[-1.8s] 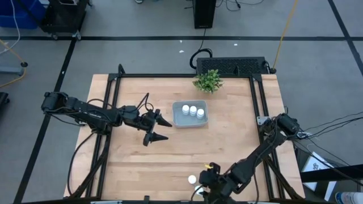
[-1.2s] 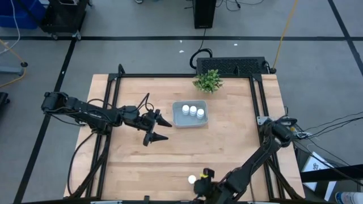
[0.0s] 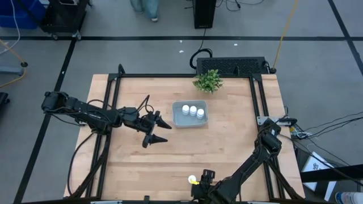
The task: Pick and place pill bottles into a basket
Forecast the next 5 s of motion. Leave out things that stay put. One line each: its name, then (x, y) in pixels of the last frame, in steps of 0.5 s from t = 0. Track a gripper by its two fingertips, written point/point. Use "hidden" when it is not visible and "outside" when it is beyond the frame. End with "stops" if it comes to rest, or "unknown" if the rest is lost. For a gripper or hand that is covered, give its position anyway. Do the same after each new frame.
robot's right gripper: (199, 195)/(201, 182) (199, 195)/(200, 184) (199, 194)/(200, 187) (202, 181)/(203, 174) (199, 152)/(200, 145) (191, 126)/(192, 120) (193, 117)/(194, 112) (193, 117)/(194, 112) (195, 119)/(196, 114) stops

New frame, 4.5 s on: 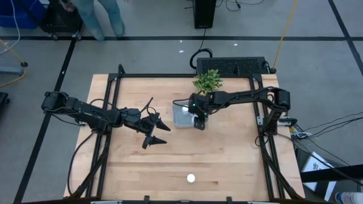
robot's left gripper: (171, 131)/(167, 143) (171, 131)/(167, 143) (170, 131)/(167, 143) (171, 130)/(167, 142) (174, 136)/(171, 148) (184, 147)/(181, 162) (195, 158)/(192, 173) (194, 168)/(191, 184) (195, 170)/(192, 185) stops
robot's right gripper: (195, 121)/(196, 116) (195, 121)/(196, 116) (194, 123)/(195, 116) (194, 122)/(195, 114) (189, 130)/(188, 121) (211, 140)/(208, 131) (225, 145)/(220, 134) stops

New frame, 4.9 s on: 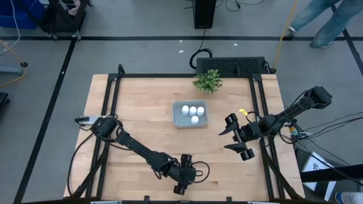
robot's left gripper: (194, 171)/(192, 183) (195, 172)/(193, 180) (196, 165)/(195, 173) (192, 142)/(191, 150) (189, 111)/(190, 119) (186, 109)/(188, 116) (185, 110)/(187, 117) (184, 112)/(186, 119) stops

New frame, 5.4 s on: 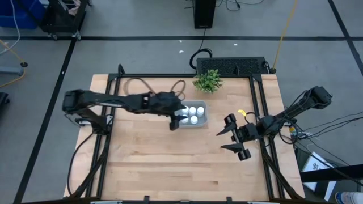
robot's left gripper: (186, 108)/(188, 117) (170, 122)/(169, 133) (154, 133)/(152, 144) (148, 133)/(146, 143) (146, 134)/(143, 144) (141, 120)/(141, 130) stops
robot's right gripper: (221, 146)/(217, 135) (217, 139)/(215, 129) (222, 138)/(220, 129) (222, 127)/(222, 118) (225, 130)/(223, 121) (227, 125)/(225, 117) (229, 122)/(228, 114) stops

